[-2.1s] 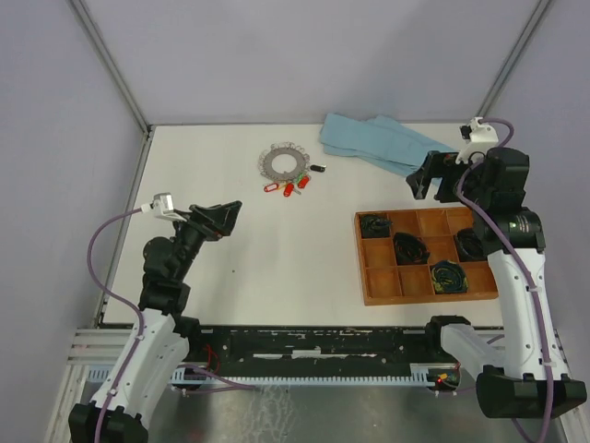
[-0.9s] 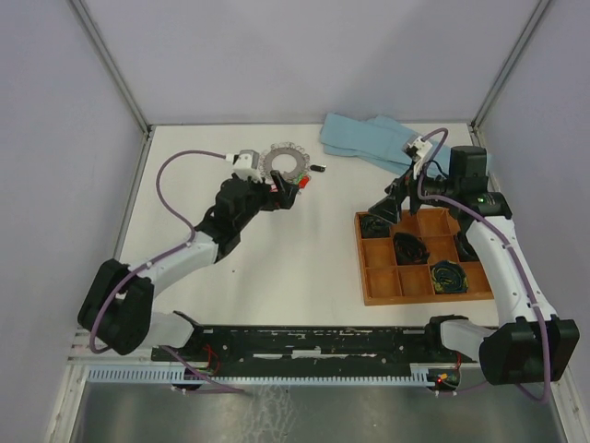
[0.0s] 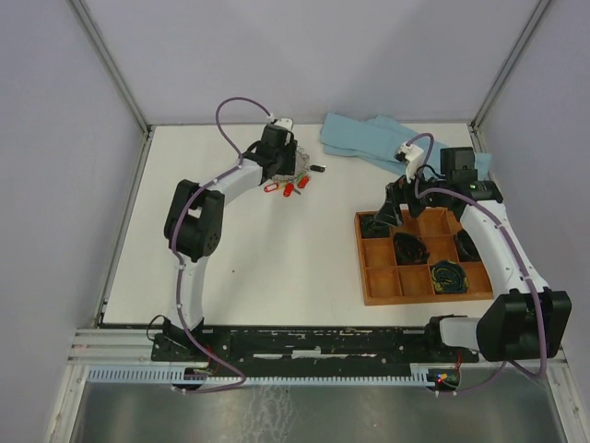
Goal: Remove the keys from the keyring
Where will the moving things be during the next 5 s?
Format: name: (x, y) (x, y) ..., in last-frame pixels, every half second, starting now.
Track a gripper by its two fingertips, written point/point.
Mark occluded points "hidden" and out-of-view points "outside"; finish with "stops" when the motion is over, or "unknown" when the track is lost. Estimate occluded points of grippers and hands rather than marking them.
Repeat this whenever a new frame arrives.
large metal keyring with tagged keys: (286, 166) (286, 166) (286, 166) (286, 168) (289, 183) (298, 219) (309, 242) (317, 248) (318, 249) (314, 251) (313, 253)
robot's left gripper: (280, 166)/(293, 168) (279, 173)/(285, 173) (281, 176)/(284, 177) (283, 177)/(283, 177) (286, 172)/(286, 172) (301, 205)/(301, 205) (309, 225)/(309, 225) (312, 230)/(312, 230) stops
robot's right gripper: (376, 217)/(394, 201) (373, 219)/(389, 204) (370, 221)/(385, 206) (368, 222)/(383, 206) (355, 227)/(365, 210) (339, 241)/(346, 217) (326, 252)/(332, 225) (319, 255)/(323, 231) (318, 252)/(322, 237) (318, 252)/(319, 245) (317, 253)/(318, 247)

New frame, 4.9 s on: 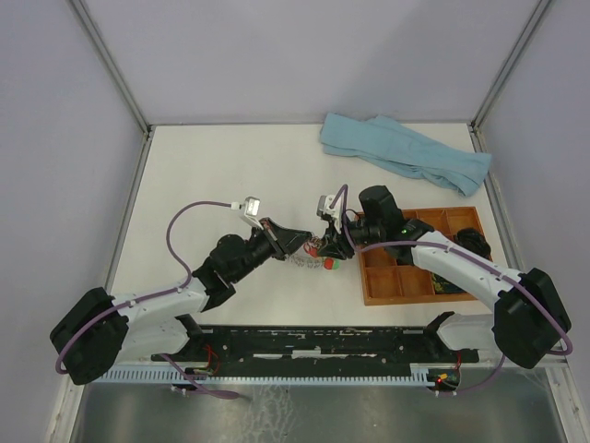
large metal keyring with tagged keys: (312, 253) (318, 251) (315, 256) (314, 253) (311, 237) (315, 225) stops
robot's left gripper: (310, 232)/(310, 232) (312, 234)/(312, 234) (311, 235)/(311, 235) (309, 232)/(309, 232) (307, 217)/(307, 217) (310, 205)/(310, 205) (314, 207)/(314, 207) (315, 207)/(315, 207) (318, 207)/(318, 207) (316, 206)/(316, 206) (308, 207)/(308, 207)
robot's right gripper: (317, 252)/(318, 246) (318, 256)/(319, 246) (318, 263)/(322, 236) (330, 256)/(333, 227) (320, 250)/(322, 232) (313, 247)/(318, 231) (314, 235)/(324, 221) (317, 228)/(324, 218) (317, 228)/(322, 221) (318, 228)/(319, 227) (315, 229)/(315, 229)

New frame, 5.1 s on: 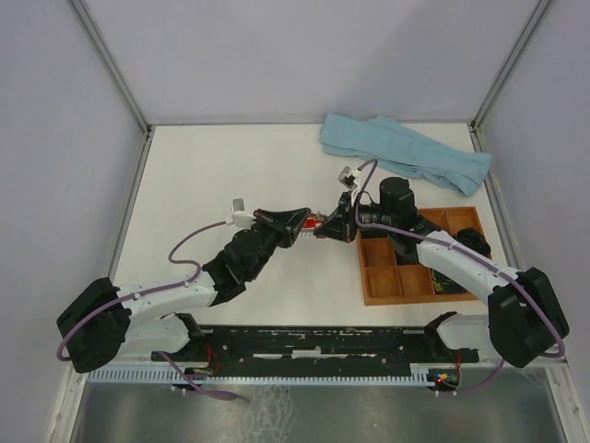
large metal keyring with tagged keys: (316, 225) (322, 237) (327, 250) (333, 262) (331, 253) (322, 253) (316, 255) (316, 253) (328, 264) (332, 270) (319, 264)
robot's left gripper: (307, 208)/(307, 208) (297, 212)/(300, 206) (292, 243)/(303, 253) (304, 244)/(312, 262) (313, 239)/(319, 252) (315, 240)/(320, 250) (314, 236)/(321, 249) (323, 236)/(328, 248) (329, 241)/(331, 246) (332, 243)/(332, 243) (326, 241)/(326, 241)
robot's right gripper: (315, 230)/(315, 230) (313, 243)/(314, 243) (320, 243)/(320, 243) (338, 249)/(338, 248) (338, 222)/(338, 222) (338, 230)/(337, 230) (338, 237)/(338, 237) (336, 242)/(336, 241) (335, 244)/(334, 244) (336, 245)/(336, 244) (338, 245)/(335, 237)

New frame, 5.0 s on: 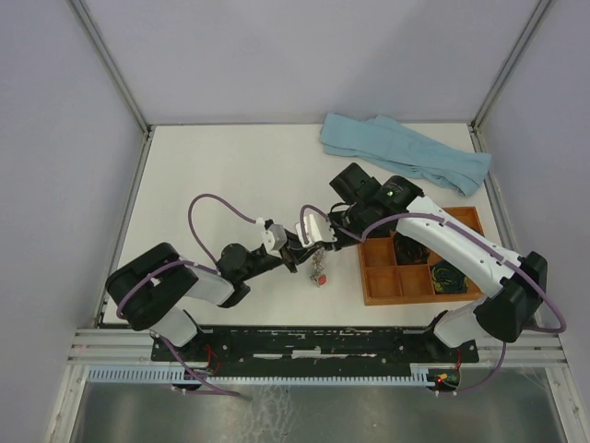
large metal keyring with tagged keys: (319, 264) (320, 262) (320, 263) (322, 255) (319, 262) (323, 265) (331, 265) (334, 263) (329, 267) (332, 268) (319, 265)
robot's left gripper: (326, 241)/(326, 241) (323, 238)/(323, 238) (322, 236)/(322, 236) (322, 236)/(322, 236) (319, 233)/(321, 236) (313, 228)/(321, 249) (326, 234)/(332, 253) (337, 237)/(339, 246) (339, 240)/(341, 246) (341, 246)/(341, 246) (325, 246)/(325, 246)
robot's right gripper: (338, 245)/(335, 237) (344, 242)/(340, 226) (333, 247)/(329, 232) (330, 244)/(328, 235) (330, 239)/(330, 239) (344, 241)/(344, 241) (345, 245)/(345, 245) (345, 246)/(345, 246) (345, 246)/(345, 246) (346, 248)/(346, 247) (343, 253)/(339, 235)

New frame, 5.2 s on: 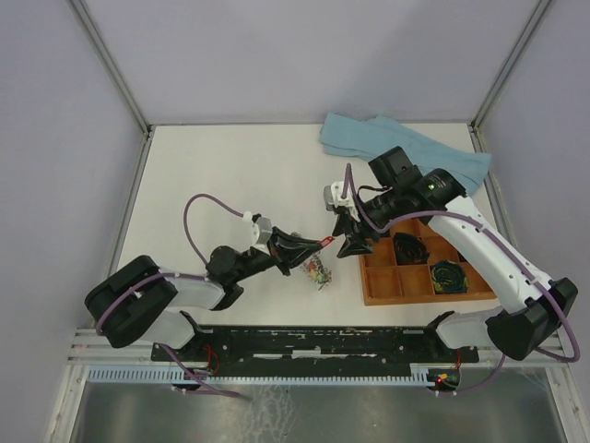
large metal keyring with tagged keys: (312, 264) (314, 274) (310, 271) (312, 265) (318, 261) (319, 262) (315, 268) (329, 277) (332, 282) stops
robot's left gripper: (321, 243)/(321, 243) (316, 240)/(316, 240) (315, 239)/(315, 239) (315, 240)/(315, 240) (316, 240)/(316, 240) (316, 240)/(316, 240) (313, 239)/(314, 243) (293, 240)/(298, 254) (304, 252)/(309, 266) (318, 252)/(322, 264) (326, 248)/(329, 260)
robot's right gripper: (338, 255)/(333, 235) (321, 252)/(318, 235) (329, 239)/(326, 224) (322, 238)/(320, 229) (319, 237)/(318, 233) (318, 238)/(318, 236) (320, 241)/(320, 241) (330, 251)/(330, 251) (338, 257)/(338, 257) stops

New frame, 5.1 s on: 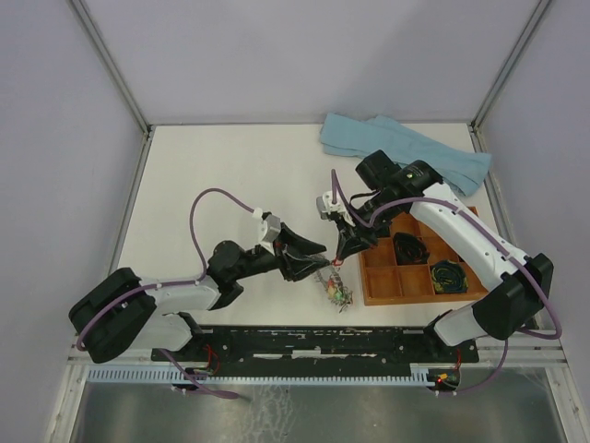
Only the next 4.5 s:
large metal keyring with tagged keys: (334, 284) (332, 283) (331, 281) (330, 280) (328, 280) (319, 274) (315, 281) (317, 280) (320, 278) (322, 277)
robot's left gripper: (326, 248)/(329, 261) (332, 254)/(334, 264) (337, 254)/(339, 261) (341, 257)/(341, 257) (335, 259)/(335, 259) (329, 256)/(329, 256) (326, 260)/(326, 260) (328, 257)/(328, 257) (327, 253)/(327, 253) (322, 253)/(322, 253)
robot's right gripper: (338, 256)/(338, 256) (338, 254)/(338, 254) (338, 254)/(338, 254) (338, 253)/(338, 253) (339, 259)/(334, 243) (353, 244)/(349, 228) (330, 261)/(325, 249) (329, 265)/(326, 259) stops

